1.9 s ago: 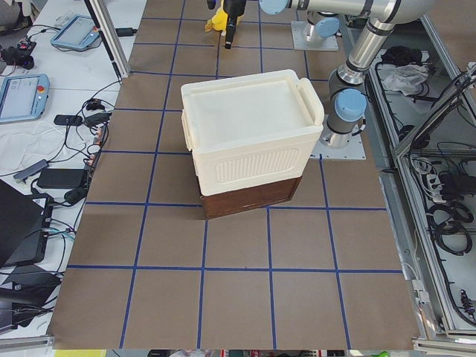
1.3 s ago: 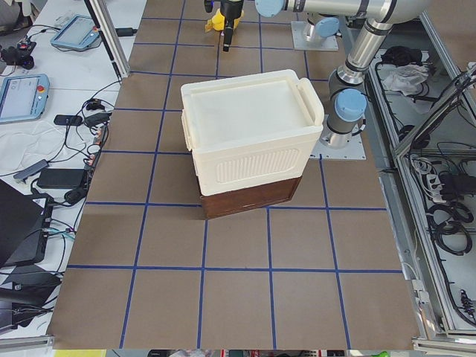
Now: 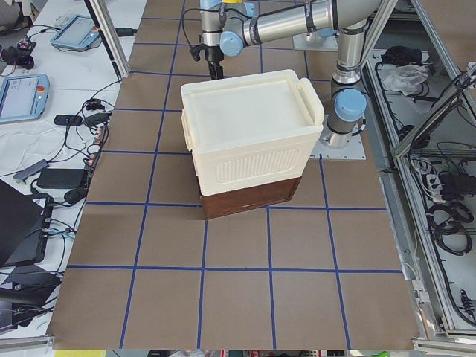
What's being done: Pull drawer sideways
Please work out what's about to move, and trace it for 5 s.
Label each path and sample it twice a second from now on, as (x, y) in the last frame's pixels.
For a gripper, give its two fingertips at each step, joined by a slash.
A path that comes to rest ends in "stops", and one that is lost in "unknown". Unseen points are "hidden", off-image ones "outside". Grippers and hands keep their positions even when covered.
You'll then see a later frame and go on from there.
black gripper: (219, 86)/(214, 83) (222, 97)/(216, 95) (225, 108)/(218, 106) (228, 117)/(220, 117) (229, 123)/(221, 124) (230, 125)/(222, 126) stops

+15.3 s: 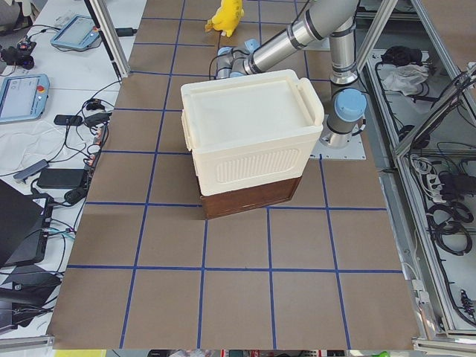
black gripper: (226, 123)/(219, 124) (225, 119)/(218, 121) (225, 116)/(217, 117) (225, 112)/(217, 114) (225, 109)/(217, 111) (224, 108)/(217, 109) (224, 107)/(217, 108) (224, 105)/(216, 107) (224, 101)/(216, 103) stops

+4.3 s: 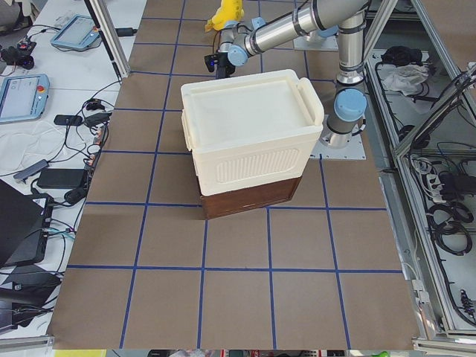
black gripper: (224, 100)/(216, 101) (224, 99)/(216, 100) (224, 98)/(216, 100) (224, 100)/(216, 101) (224, 101)/(216, 103) (224, 102)/(216, 103) (224, 100)/(217, 101) (224, 97)/(217, 99) (225, 92)/(218, 93) (228, 74)/(222, 75) (231, 56)/(226, 57)

